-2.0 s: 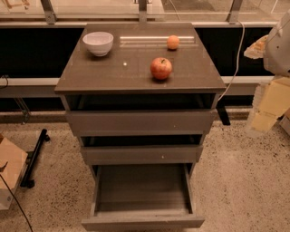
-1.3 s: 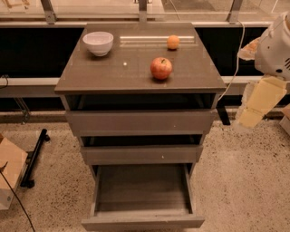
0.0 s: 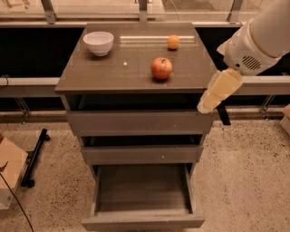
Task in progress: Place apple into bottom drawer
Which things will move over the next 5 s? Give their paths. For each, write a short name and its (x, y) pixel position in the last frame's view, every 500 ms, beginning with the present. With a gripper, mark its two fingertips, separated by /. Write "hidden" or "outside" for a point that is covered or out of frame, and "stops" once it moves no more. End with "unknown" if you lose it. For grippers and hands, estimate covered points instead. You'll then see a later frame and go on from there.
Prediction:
red apple: (161, 68) (161, 68) (161, 68) (161, 68) (161, 68) (161, 68) (161, 68) (162, 68) (162, 69) (164, 69) (168, 69)
robot gripper with yellow fingers: (203, 109)/(218, 49) (202, 109)/(219, 50) (190, 106)/(214, 53) (173, 92)/(199, 50) (159, 79)/(186, 47) (149, 76)/(176, 48) (145, 75)/(172, 50) (145, 76)/(171, 52) (147, 75)/(167, 57) (151, 76)/(166, 60) (155, 77)/(170, 58)

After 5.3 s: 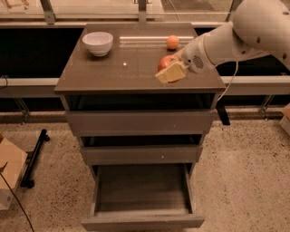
red apple: (171, 69) (168, 91) (159, 119) (157, 124) (155, 129) (152, 132) (150, 134) (155, 136) (157, 140) (157, 147) (159, 158)
robot gripper with yellow fingers: (158, 78)/(173, 57) (156, 102)/(171, 80) (148, 130)/(163, 108) (146, 136)/(161, 113) (144, 141)/(159, 118) (142, 144)/(156, 120) (140, 145)/(154, 122) (145, 146)/(158, 125) (147, 149)/(160, 130) (149, 156)/(160, 137) (152, 167)/(163, 149)

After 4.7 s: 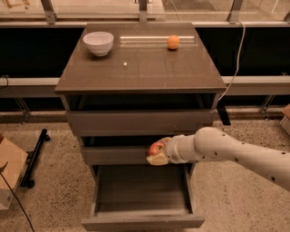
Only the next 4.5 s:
red apple: (157, 150) (159, 159) (158, 160) (158, 165) (158, 172) (158, 177) (158, 178) (157, 182) (157, 187) (159, 191)
robot gripper with yellow fingers: (149, 159)/(160, 140) (151, 167)/(162, 150) (150, 169)/(161, 151) (151, 174)/(162, 156) (151, 179)/(162, 163) (151, 183)/(162, 169) (150, 184)/(161, 170) (150, 188)/(160, 175) (150, 193)/(161, 181) (152, 196)/(163, 185)

